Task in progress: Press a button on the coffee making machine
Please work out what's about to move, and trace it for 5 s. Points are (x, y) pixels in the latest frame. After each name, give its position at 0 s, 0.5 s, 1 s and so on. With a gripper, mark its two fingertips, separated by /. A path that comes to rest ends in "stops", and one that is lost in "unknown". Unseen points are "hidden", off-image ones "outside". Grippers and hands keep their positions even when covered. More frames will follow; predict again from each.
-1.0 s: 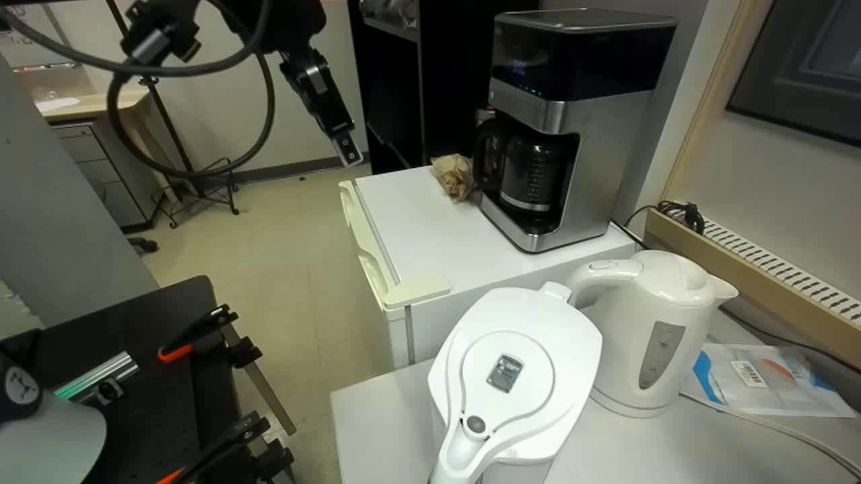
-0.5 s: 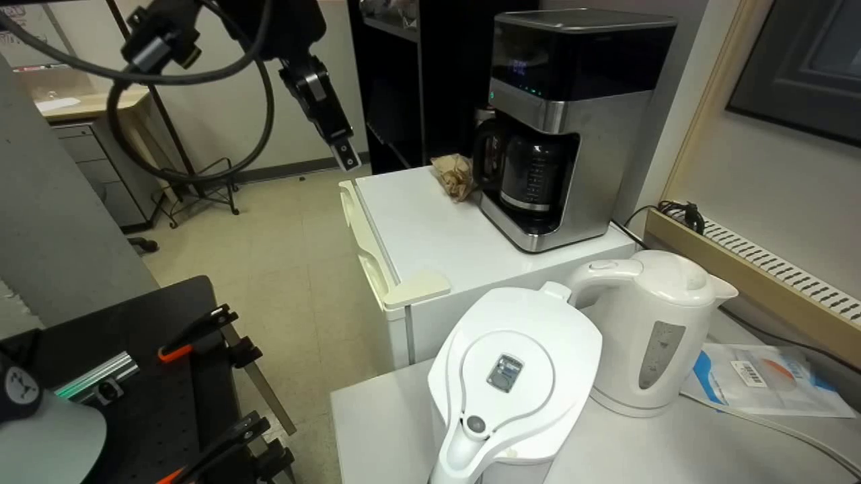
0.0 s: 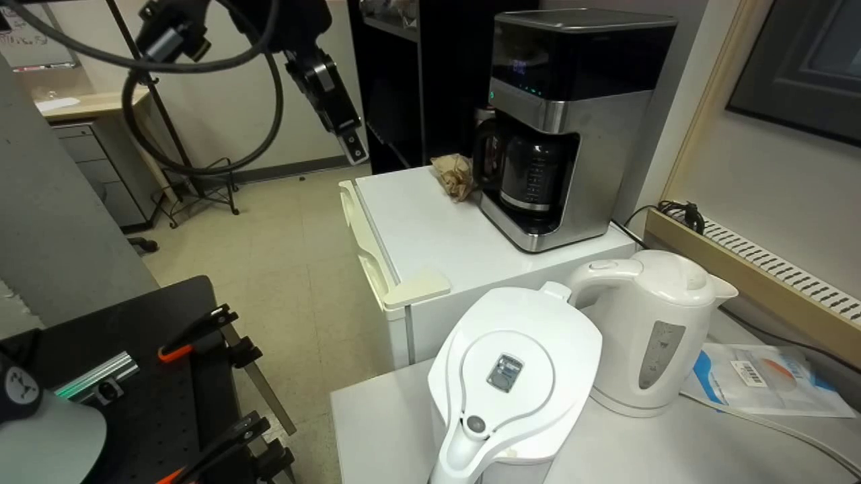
gripper: (361, 160)/(338, 132) (384, 147)/(353, 131) (417, 133)/(387, 133) (447, 119)/(439, 121) (459, 105)/(458, 106) (472, 104)/(471, 104) (494, 113)/(494, 113) (513, 113)/(513, 113) (523, 105)/(522, 106) (523, 106)/(522, 106) (509, 97)/(509, 97)

